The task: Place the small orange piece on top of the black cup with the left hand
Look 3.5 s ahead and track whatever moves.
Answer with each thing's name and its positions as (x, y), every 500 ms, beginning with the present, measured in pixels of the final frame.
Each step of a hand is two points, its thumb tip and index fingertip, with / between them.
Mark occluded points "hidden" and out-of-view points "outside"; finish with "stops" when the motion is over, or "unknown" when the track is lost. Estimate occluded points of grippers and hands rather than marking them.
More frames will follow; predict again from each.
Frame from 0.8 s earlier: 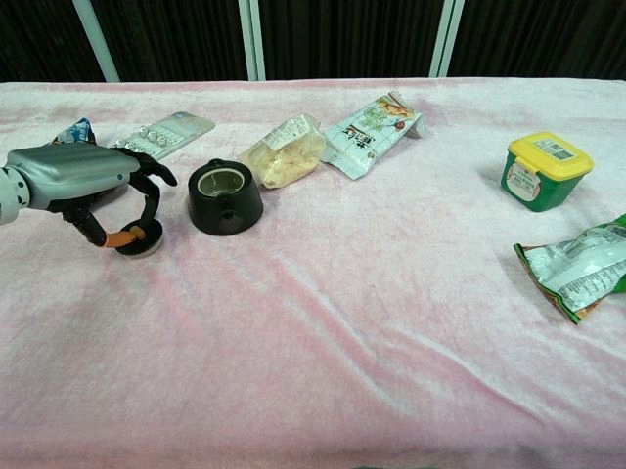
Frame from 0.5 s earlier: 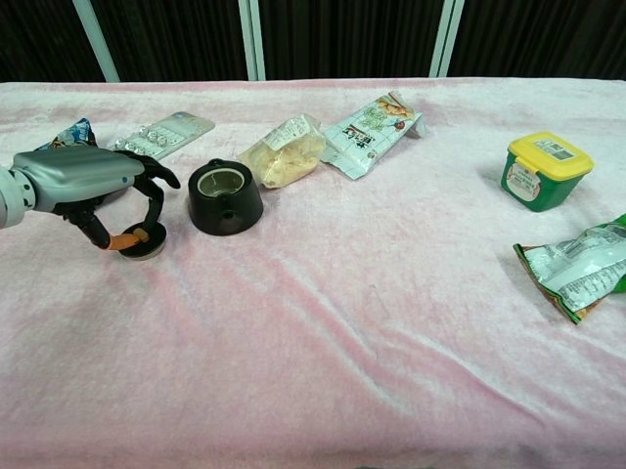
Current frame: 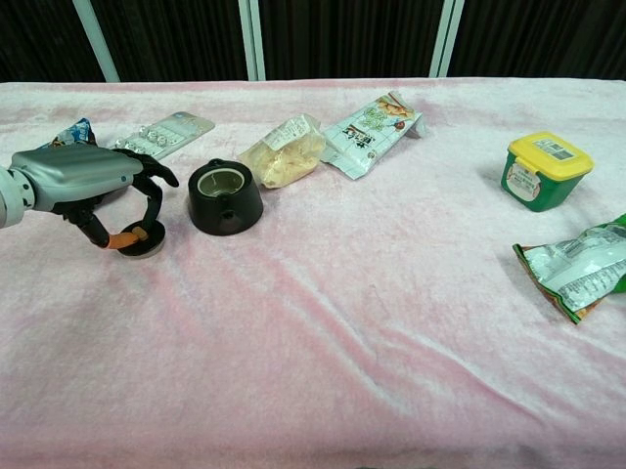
round black lid with small orange knob: (142, 240) (145, 219) (181, 187) (214, 162) (216, 178) stops
left robot hand: (135, 237)/(145, 228) (139, 218)/(148, 208) (175, 185)/(184, 175) (209, 159)/(217, 148) (211, 177)/(219, 167) (216, 179)/(225, 169) (214, 176)/(227, 158) (206, 159)/(245, 83)

